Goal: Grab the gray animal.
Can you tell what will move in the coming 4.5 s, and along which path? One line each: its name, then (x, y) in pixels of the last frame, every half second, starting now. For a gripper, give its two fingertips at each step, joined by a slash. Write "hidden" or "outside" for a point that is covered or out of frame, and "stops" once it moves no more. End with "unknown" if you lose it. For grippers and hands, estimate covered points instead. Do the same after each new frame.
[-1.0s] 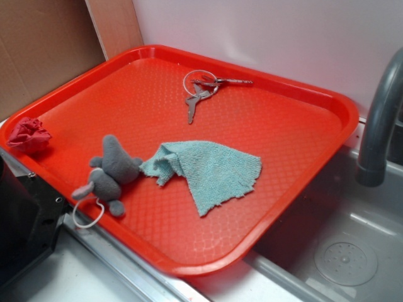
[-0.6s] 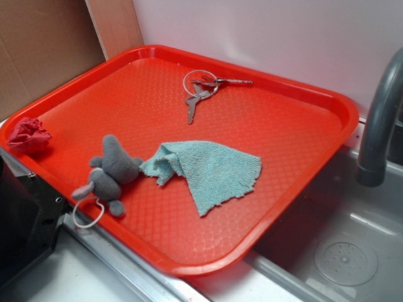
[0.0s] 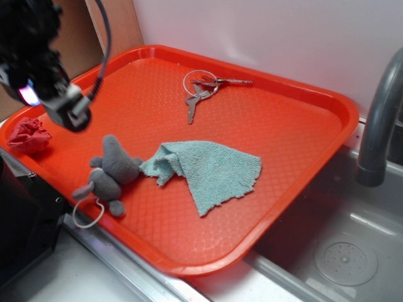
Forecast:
gray plush animal: (110, 176) (110, 176) (112, 179) (111, 177) (111, 177) (111, 177) (111, 177) (109, 176) (76, 107) (47, 21)
robot's right gripper: (42, 106)/(79, 123) (96, 163)/(130, 177) (102, 172)/(123, 183) (77, 98)/(87, 103) (48, 38)/(68, 44) (82, 106)/(115, 124) (107, 172)/(137, 193) (121, 181)/(144, 198) (87, 125)/(108, 139) (45, 15)/(71, 24)

